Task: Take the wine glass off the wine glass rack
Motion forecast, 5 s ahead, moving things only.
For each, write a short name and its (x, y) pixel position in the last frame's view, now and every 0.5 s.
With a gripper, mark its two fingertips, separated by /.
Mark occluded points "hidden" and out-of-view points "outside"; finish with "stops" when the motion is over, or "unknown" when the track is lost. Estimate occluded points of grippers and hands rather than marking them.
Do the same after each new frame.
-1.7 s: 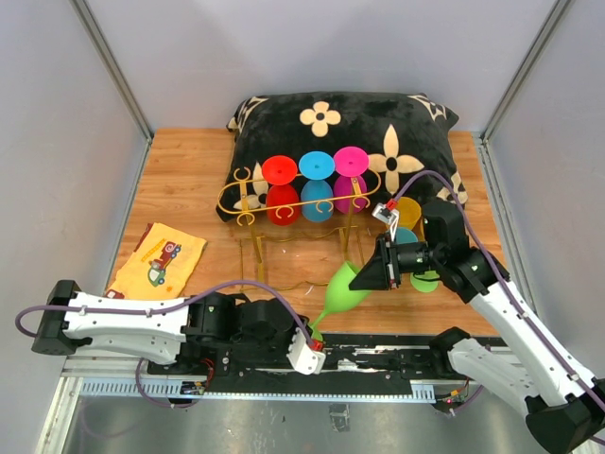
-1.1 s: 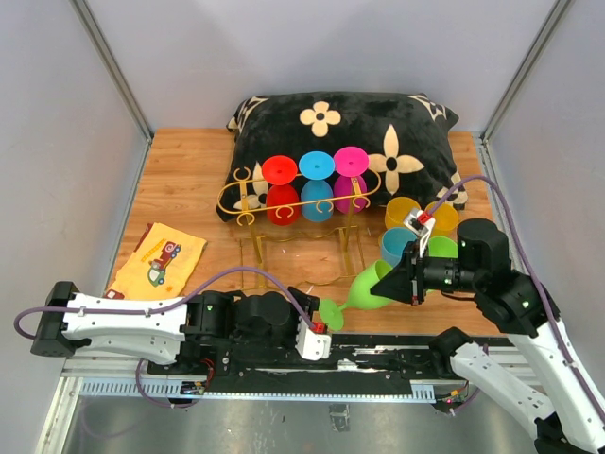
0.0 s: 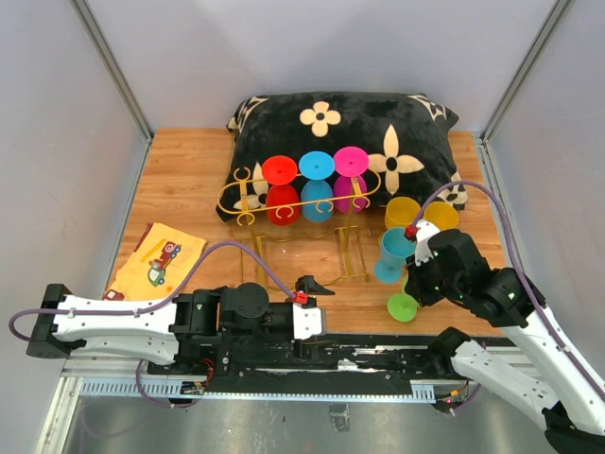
green wine glass: (420, 288) (432, 294) stops
robot's left gripper: (335, 295)/(338, 340) (335, 294)/(338, 339) (336, 293)/(340, 338) (353, 273)/(365, 320) (366, 219)/(389, 263) (292, 156)/(325, 184) (252, 138)/(285, 150) (255, 151)/(280, 157) (259, 153)/(279, 159) (262, 153)/(278, 159) (266, 156)/(278, 162)
robot's right gripper: (407, 288)/(408, 288) (420, 289)/(422, 289) (419, 288)/(427, 287) (416, 279)/(438, 277) (411, 274)/(435, 271) (401, 272)/(426, 266) (393, 274)/(417, 266) (370, 277)/(392, 266) (372, 280)/(393, 268) stops

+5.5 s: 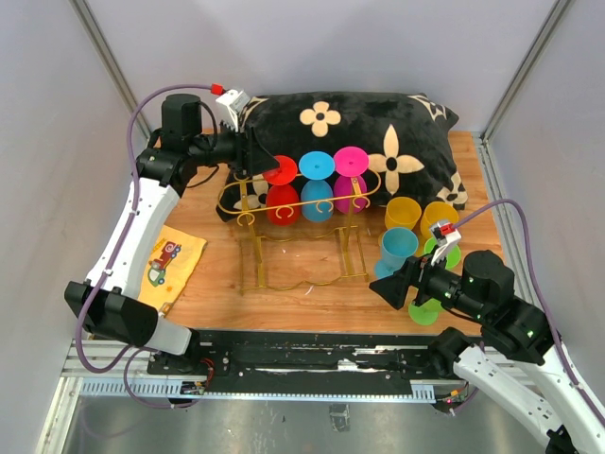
red wine glass: (282, 191) (282, 191) (280, 188) (279, 181) (277, 175) (276, 171) (276, 169) (275, 166) (274, 161) (260, 151) (224, 142)
robot's left gripper: (270, 158)/(279, 163) (270, 161)/(279, 165) (273, 163)/(278, 166) (276, 160)/(278, 161) (277, 159)/(278, 159) (278, 158)/(279, 158) (279, 156)/(280, 156) (275, 154)/(275, 154) (275, 147)/(275, 147) (271, 141)/(271, 141) (228, 126)/(229, 126)

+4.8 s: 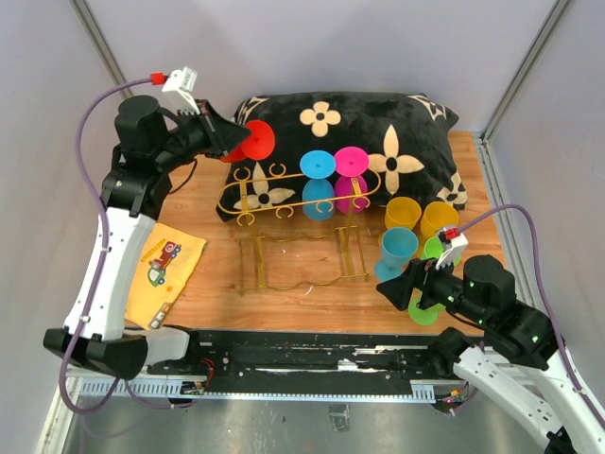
red wine glass: (246, 142) (180, 142) (164, 203) (203, 264) (248, 298) (261, 302) (275, 298) (292, 295) (313, 292) (328, 280) (339, 272)
robot's left gripper: (249, 129)/(249, 129) (188, 126)/(188, 126) (173, 187)/(174, 187) (217, 245)/(217, 245) (249, 280)/(249, 280) (257, 285)/(258, 285) (273, 290)/(273, 290) (285, 282)/(285, 282) (314, 282)/(314, 282) (331, 269)/(331, 269) (338, 269)/(338, 269)
robot's right gripper: (379, 284)/(403, 277) (378, 284)/(403, 277) (373, 278)/(397, 271) (372, 267)/(396, 260) (371, 262)/(394, 255) (350, 265)/(368, 256) (348, 269)/(364, 258) (350, 269)/(366, 259) (351, 276)/(364, 265) (350, 285)/(355, 275) (352, 277)/(352, 276)

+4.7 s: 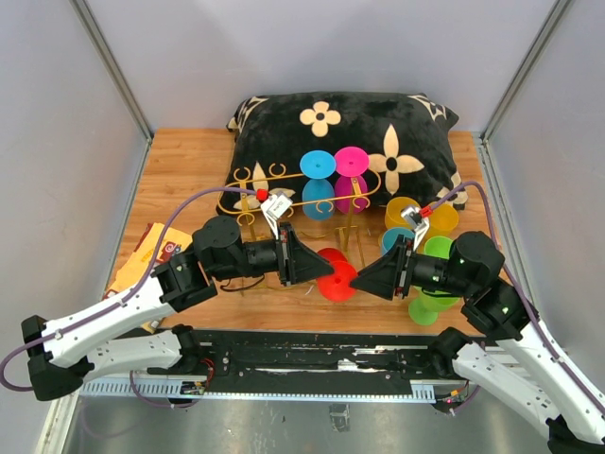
red wine glass: (335, 274) (343, 270) (352, 261) (355, 269) (350, 275) (347, 280) (346, 285) (349, 285) (352, 285) (354, 287) (355, 289)
robot's left gripper: (334, 268)/(335, 269) (339, 269)/(340, 271) (353, 281)/(354, 283) (356, 294)/(356, 294) (342, 330)/(342, 330) (332, 327)/(332, 328) (327, 331)/(327, 331) (326, 330)/(326, 330) (327, 323)/(327, 323) (322, 322)/(321, 322) (321, 311)/(317, 324)
robot's right gripper: (350, 282)/(353, 276) (355, 275)/(355, 274) (366, 271)/(366, 270) (382, 266)/(390, 257) (387, 261)/(408, 253) (368, 273)/(384, 262) (365, 262)/(374, 256) (364, 252)/(377, 249) (362, 264)/(365, 261) (360, 270)/(360, 267) (364, 276)/(364, 275)

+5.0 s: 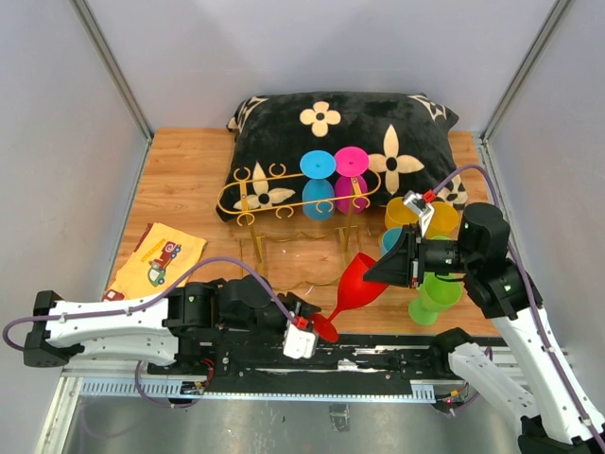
red wine glass: (355, 289) (374, 283) (394, 286) stops
robot's left gripper: (321, 311)/(318, 324) (322, 302)/(317, 344) (328, 294)/(326, 340) (325, 289)/(326, 334) stops
robot's right gripper: (364, 276)/(364, 275) (380, 271)/(381, 270) (390, 279)/(391, 279) (379, 277)/(381, 277) (381, 280)/(382, 280) (382, 280)/(387, 278) (384, 264)/(404, 256) (397, 224)/(434, 217) (389, 189)/(424, 188) (381, 180)/(415, 177) (383, 179)/(417, 172)

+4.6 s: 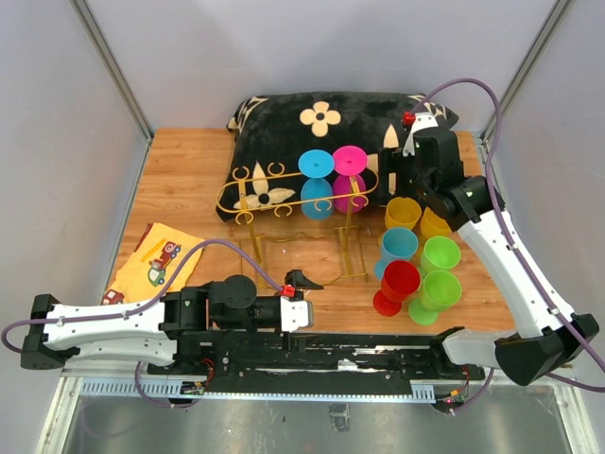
blue wine glass: (317, 185) (316, 186) (315, 186) (302, 191) (278, 199) (271, 202) (268, 196) (263, 185) (258, 173) (255, 166) (253, 163)
pink wine glass: (350, 180) (349, 180) (349, 181) (336, 185) (312, 194) (306, 197) (305, 196) (304, 192) (303, 188) (298, 181) (293, 176)
gold wire glass rack: (298, 226) (297, 226) (297, 226) (284, 230) (262, 237) (255, 239) (254, 238) (254, 237) (253, 235) (251, 230) (249, 228)
robot's left gripper: (324, 289)/(326, 334) (323, 287)/(326, 332) (323, 259)/(339, 302) (293, 179)/(327, 203) (246, 136)/(281, 147) (243, 153)/(268, 163) (257, 172)/(271, 181) (258, 172)/(264, 176) (260, 169)/(260, 169) (256, 159)/(256, 159) (256, 155)/(256, 155)
robot's right gripper: (379, 181)/(413, 176) (389, 174)/(424, 168) (377, 174)/(407, 168) (360, 182)/(388, 174) (332, 196)/(360, 187) (325, 200)/(354, 192) (329, 202)/(358, 194) (334, 206)/(364, 198) (345, 208)/(376, 200) (350, 209)/(382, 201) (352, 211)/(384, 203)

